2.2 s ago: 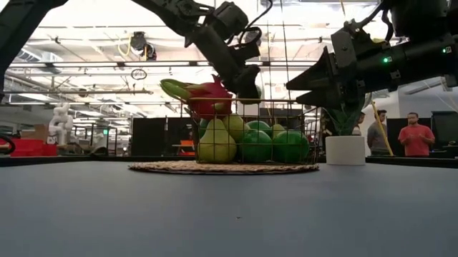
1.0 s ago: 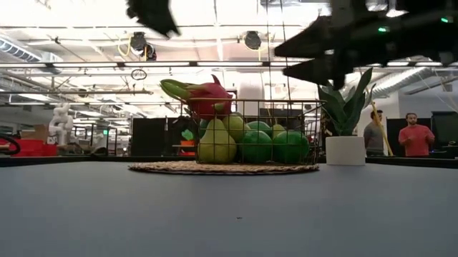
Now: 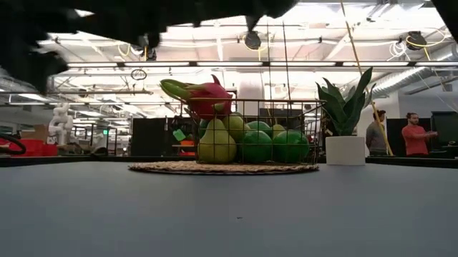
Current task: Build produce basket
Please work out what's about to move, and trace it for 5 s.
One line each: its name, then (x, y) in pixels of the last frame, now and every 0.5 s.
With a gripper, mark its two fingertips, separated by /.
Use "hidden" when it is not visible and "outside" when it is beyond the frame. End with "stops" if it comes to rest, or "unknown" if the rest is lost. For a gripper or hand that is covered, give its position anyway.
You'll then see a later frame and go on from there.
green lime: hidden hidden hidden hidden hidden (32, 126) (127, 43) (225, 72) (284, 98) (281, 124) (281, 124)
robot's left gripper: (48, 97)/(23, 82) outside outside outside outside outside outside outside (60, 122)/(41, 109) outside outside
robot's right gripper: outside/(76, 25) outside outside outside outside outside (106, 49)/(129, 45) (231, 50)/(247, 51) (259, 97)/(275, 101) (248, 59)/(263, 73) (254, 1)/(259, 37)

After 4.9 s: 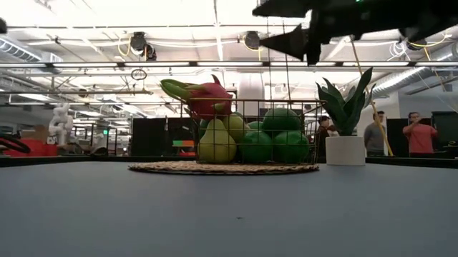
green lime: hidden (1, 146) (9, 147) (11, 146) (45, 147) (97, 147) (112, 130) (140, 59) (219, 24) (264, 82) (274, 118)
robot's left gripper: outside outside outside outside (15, 167)/(3, 179) (70, 159)/(50, 160) (69, 161)/(49, 166) (61, 164)/(49, 165) (81, 146)/(72, 141) (89, 138)/(80, 130) (124, 131)/(126, 123)
robot's right gripper: (251, 15)/(259, 44) outside/(222, 21) outside/(118, 20) (42, 47)/(89, 69) (36, 102)/(85, 116) (24, 127)/(74, 143) (66, 178)/(102, 169) (103, 76)/(131, 82) (202, 45)/(216, 36) (242, 86)/(259, 85) (248, 47)/(260, 63)

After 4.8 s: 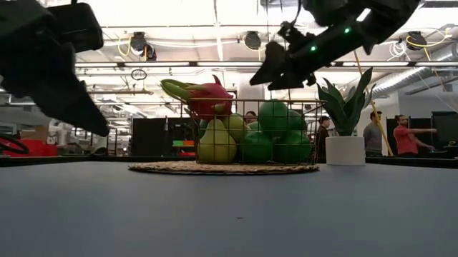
robot's left gripper: (106, 134)/(102, 126) (148, 82)/(150, 74) (136, 3)/(136, 2) outside (112, 29)/(112, 29) (103, 48)/(103, 47) (102, 53)/(102, 52) (102, 61)/(101, 61) (108, 67)/(108, 67) (117, 65)/(117, 64) (118, 56)/(118, 56)
robot's right gripper: (249, 82)/(267, 88) outside/(261, 17) outside outside outside (356, 28)/(356, 28) (357, 51)/(357, 51) (356, 59)/(356, 59) (350, 75)/(350, 75) (339, 64)/(339, 64) (336, 48)/(336, 48)

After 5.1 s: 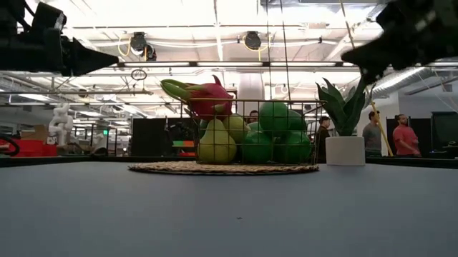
robot's left gripper: (118, 59)/(118, 59) (117, 46)/(116, 45) (116, 49)/(116, 49) (118, 55)/(117, 54) stops
robot's right gripper: (340, 54)/(340, 54) (349, 21)/(349, 21) (359, 35)/(359, 35) (363, 37)/(363, 37) (357, 14)/(357, 14) (361, 20)/(361, 20) (366, 30)/(366, 30) (367, 49)/(367, 49) stops

